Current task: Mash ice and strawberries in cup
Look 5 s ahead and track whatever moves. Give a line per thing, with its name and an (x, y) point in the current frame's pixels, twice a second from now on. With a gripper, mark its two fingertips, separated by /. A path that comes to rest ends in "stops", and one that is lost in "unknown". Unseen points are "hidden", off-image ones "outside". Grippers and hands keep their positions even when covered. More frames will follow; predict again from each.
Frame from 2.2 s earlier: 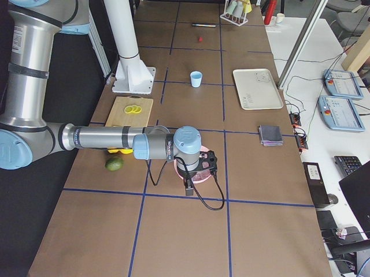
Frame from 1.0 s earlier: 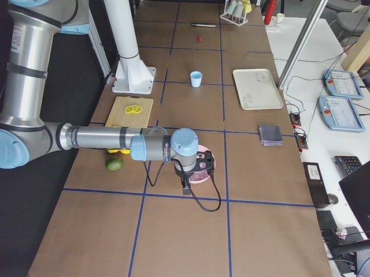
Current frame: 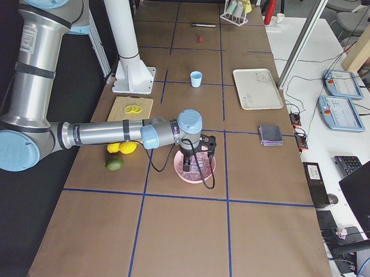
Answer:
clear ice cube: hidden hidden hidden (187, 165) (187, 165) (187, 165) (187, 162) (187, 154) (193, 133) (197, 102) (195, 80)
robot's right gripper: (190, 150)/(187, 168) (190, 150)/(184, 166) (190, 151)/(184, 166) (192, 151)/(186, 165) (194, 154)/(187, 167) (195, 153)/(188, 165) (194, 155)/(189, 163) (194, 148)/(191, 153) (199, 121)/(197, 126) (203, 92)/(201, 97) (200, 70)/(197, 73)

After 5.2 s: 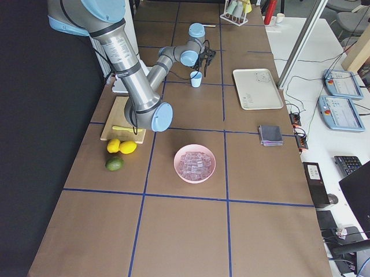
robot's right gripper: (200, 67)/(197, 70) (198, 68)/(196, 71) (198, 71)/(195, 74) (201, 68)/(194, 77) (204, 84)/(199, 96) (198, 120)/(198, 134) (191, 144)/(193, 159) (189, 155)/(190, 169) (189, 159)/(190, 172) (192, 162)/(193, 173) (192, 164)/(193, 175)

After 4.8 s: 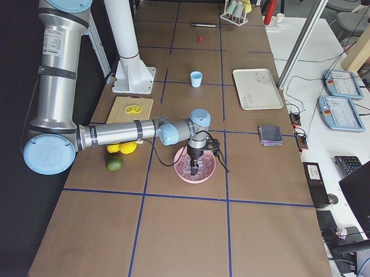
clear ice cube: (194, 171) (194, 166) (195, 160) (196, 139) (198, 118) hidden hidden hidden hidden hidden hidden
robot's right gripper: (192, 164)/(193, 174) (192, 165)/(193, 175) (192, 165)/(193, 168) (193, 141)/(193, 144) (196, 97)/(196, 101) (194, 71)/(193, 74) (195, 70)/(194, 72) (196, 69)/(193, 75) (198, 73)/(194, 84) (198, 108)/(198, 121) (201, 141)/(206, 155)

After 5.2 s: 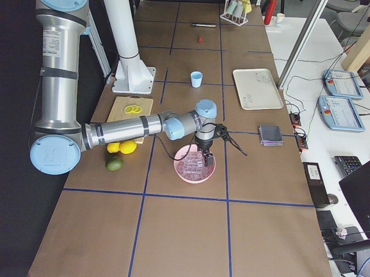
clear ice cube: (204, 167) (204, 167) (204, 167) (204, 167) (204, 163) (203, 159) (202, 139) (201, 102) (197, 79) (194, 68) hidden
robot's right gripper: (200, 151)/(207, 165) (199, 154)/(207, 168) (198, 155)/(205, 169) (196, 154)/(203, 168) (196, 157)/(201, 168) (197, 162)/(199, 165) (202, 139)/(203, 142) (200, 94)/(200, 97) (195, 69)/(194, 72) (195, 69)/(194, 71) (195, 71)/(194, 75)

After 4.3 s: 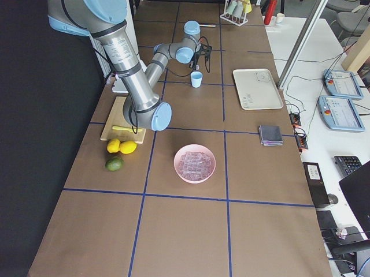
robot's left gripper: outside outside outside outside/(197, 1) (203, 14)/(201, 18) (207, 28)/(206, 33) (205, 34)/(204, 40) (204, 34)/(203, 40) (203, 34)/(202, 40) (202, 36)/(202, 40) (201, 38)/(201, 40)
robot's right gripper: (196, 67)/(195, 69) (195, 71)/(194, 73) (196, 69)/(193, 76) (204, 73)/(200, 85) (210, 100)/(209, 115) (208, 112)/(207, 128) stops

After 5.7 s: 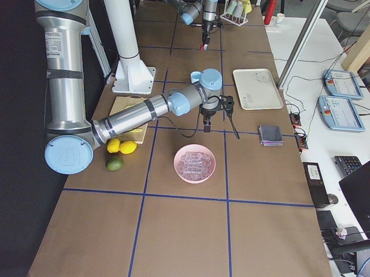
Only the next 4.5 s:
red strawberry: (202, 47) (198, 61) hidden hidden hidden hidden hidden hidden hidden hidden
robot's left gripper: (204, 47)/(205, 48) (199, 63)/(200, 64) (197, 68)/(198, 69) (197, 66)/(199, 69) (204, 53)/(206, 55) (211, 26)/(211, 28) (213, 15)/(212, 18) (213, 17)/(213, 20) (211, 19)/(211, 23) (209, 23)/(209, 26)
robot's right gripper: (207, 114)/(207, 130) (207, 115)/(206, 131) (207, 115)/(207, 131) (208, 114)/(207, 130) (207, 117)/(207, 133) (206, 124)/(208, 140) (206, 125)/(208, 141) stops

